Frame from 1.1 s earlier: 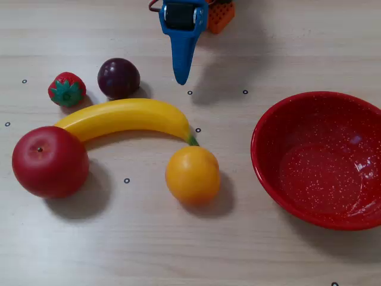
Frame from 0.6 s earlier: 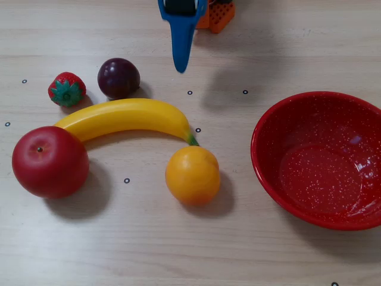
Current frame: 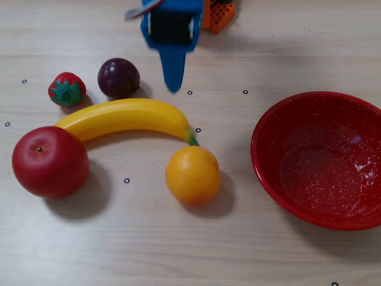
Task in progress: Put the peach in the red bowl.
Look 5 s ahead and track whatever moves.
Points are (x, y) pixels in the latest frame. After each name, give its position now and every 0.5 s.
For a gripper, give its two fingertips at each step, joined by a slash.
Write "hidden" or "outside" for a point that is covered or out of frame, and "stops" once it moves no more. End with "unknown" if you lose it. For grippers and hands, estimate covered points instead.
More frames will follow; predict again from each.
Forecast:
yellow-orange peach: (192, 175) (192, 175) (192, 175) (192, 176) (193, 177) (193, 179) (193, 180) (193, 180) (194, 181) (185, 139) (278, 113)
blue robot gripper: (173, 91)/(174, 89) (170, 166)/(174, 140) (188, 192)/(185, 148) (202, 213)/(194, 155) (197, 220)/(190, 157) (193, 226)/(186, 159) (200, 225)/(188, 159) (210, 223)/(193, 160) (212, 217)/(193, 160) (204, 176)/(184, 122) (304, 140)/(270, 106)

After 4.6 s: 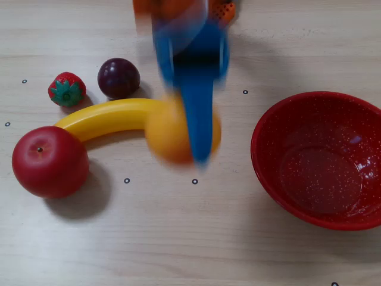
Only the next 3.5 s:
yellow-orange peach: (183, 128) (302, 110) (335, 124) (311, 159) (307, 153) (313, 147) (309, 153) (307, 155)
blue robot gripper: (202, 166)/(182, 113) (330, 133)/(293, 105) (348, 106)/(316, 92) (292, 81)/(282, 76) (211, 33)/(211, 32) (182, 47)/(183, 46) (184, 74)/(184, 73) (184, 85)/(184, 83)

